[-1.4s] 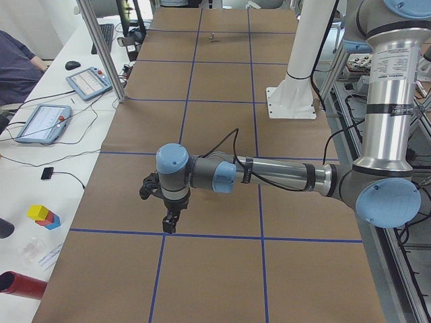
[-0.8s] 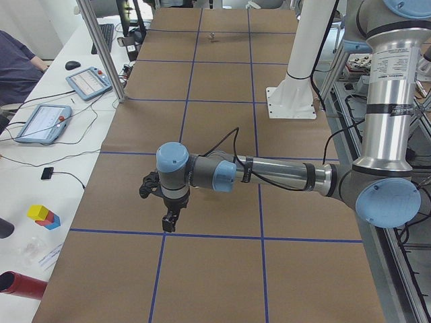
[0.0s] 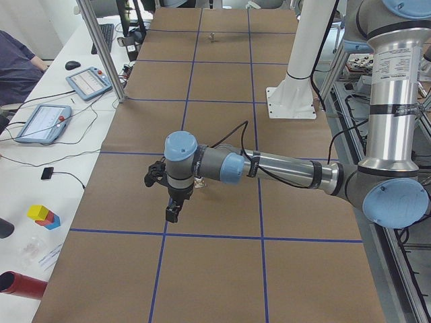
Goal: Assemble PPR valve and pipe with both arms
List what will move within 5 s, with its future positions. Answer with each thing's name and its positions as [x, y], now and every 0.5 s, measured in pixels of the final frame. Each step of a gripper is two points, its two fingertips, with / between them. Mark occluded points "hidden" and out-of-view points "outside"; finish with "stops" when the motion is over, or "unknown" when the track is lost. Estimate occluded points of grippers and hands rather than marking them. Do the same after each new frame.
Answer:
white and brass PPR valve: [199, 180] [199, 180] [199, 180] [199, 180] [199, 180] [199, 180] [199, 180] [199, 178] [196, 160] [190, 127] [192, 113]
robot's left gripper: [174, 219]/[186, 199] [179, 189]/[184, 170] [193, 177]/[195, 160] [199, 180]/[201, 164] [200, 182]/[202, 167] [197, 185]/[200, 170] [197, 184]/[199, 171] [198, 181]/[199, 173] [196, 170]/[197, 162] [187, 129]/[188, 122] [190, 94]/[191, 89]

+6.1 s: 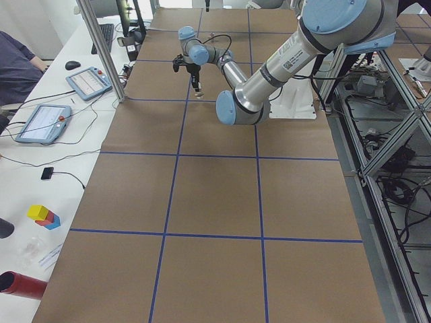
robot's left gripper: [198, 91]/[198, 87] [199, 93]/[200, 88] [200, 94]/[201, 89] [201, 94]/[202, 89] [201, 96]/[202, 91] [201, 96]/[202, 89] [200, 94]/[202, 83] [193, 86]/[194, 75] [187, 86]/[190, 74] stops
robot's right gripper: [208, 13]/[208, 8] [208, 13]/[208, 9] [208, 13]/[208, 9] [208, 13]/[208, 9] [208, 13]/[208, 9] [207, 13]/[207, 9] [207, 13]/[207, 9] [208, 16]/[207, 12] [209, 30]/[206, 24] [211, 37]/[208, 31] [211, 40]/[209, 35]

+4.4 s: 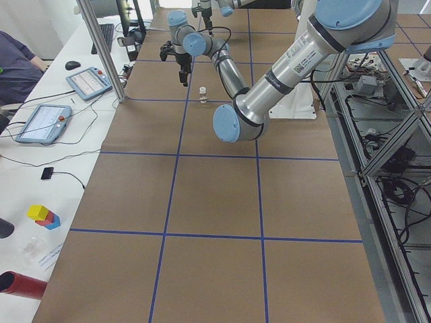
small metal pipe fitting: [211, 36] [211, 36] [211, 36] [211, 36] [211, 36] [211, 36] [211, 36] [210, 36] [204, 38] [196, 41] [192, 48]
robot's left gripper: [186, 86]/[189, 74] [186, 86]/[189, 74] [186, 86]/[189, 74] [186, 86]/[189, 74] [186, 86]/[189, 74] [186, 87]/[189, 75] [186, 87]/[189, 75] [186, 87]/[189, 75] [186, 93]/[189, 81] [177, 112]/[183, 100] [171, 133]/[179, 120]
robot's right gripper: [211, 36]/[208, 31] [211, 40]/[209, 35] [212, 40]/[210, 37] [213, 40]/[211, 37] [213, 40]/[212, 38] [213, 40]/[212, 38] [213, 40]/[212, 38] [211, 38]/[211, 37] [204, 32]/[203, 30] [190, 32]/[190, 30] [191, 49]/[192, 47]

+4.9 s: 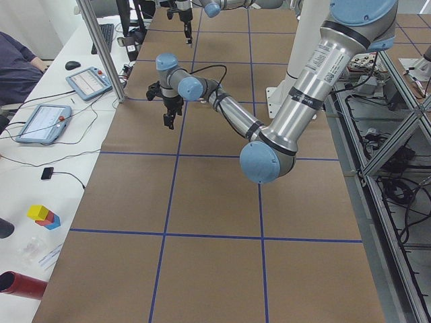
small metal pipe fitting: [190, 44] [196, 57] [202, 70] [204, 78] [203, 81] [202, 83] stops
robot's left gripper: [172, 129]/[180, 116] [170, 142]/[178, 129] [171, 153]/[180, 139] stops
robot's right gripper: [189, 43]/[190, 41] [199, 61]/[200, 59] [204, 74]/[205, 71] [201, 79]/[201, 77] [199, 82]/[200, 80] stops

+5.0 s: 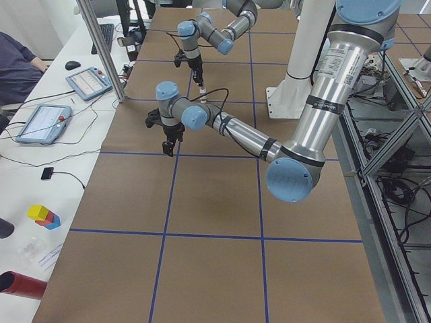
robot's left gripper: [171, 156]/[180, 142] [171, 156]/[180, 142] [171, 156]/[180, 142] [171, 156]/[180, 142] [171, 156]/[180, 142] [171, 156]/[180, 142] [166, 166]/[177, 152] [162, 202]/[175, 185] [160, 209]/[173, 191] [166, 219]/[178, 200] [167, 221]/[179, 202]
robot's right gripper: [199, 85]/[200, 83] [200, 86]/[201, 83] [200, 87]/[200, 84] [199, 87]/[200, 84] [199, 88]/[201, 83] [196, 87]/[200, 78] [187, 58]/[191, 50] [189, 25]/[190, 18] [195, 10]/[195, 4] [202, 11]/[201, 5] [207, 10]/[207, 5]

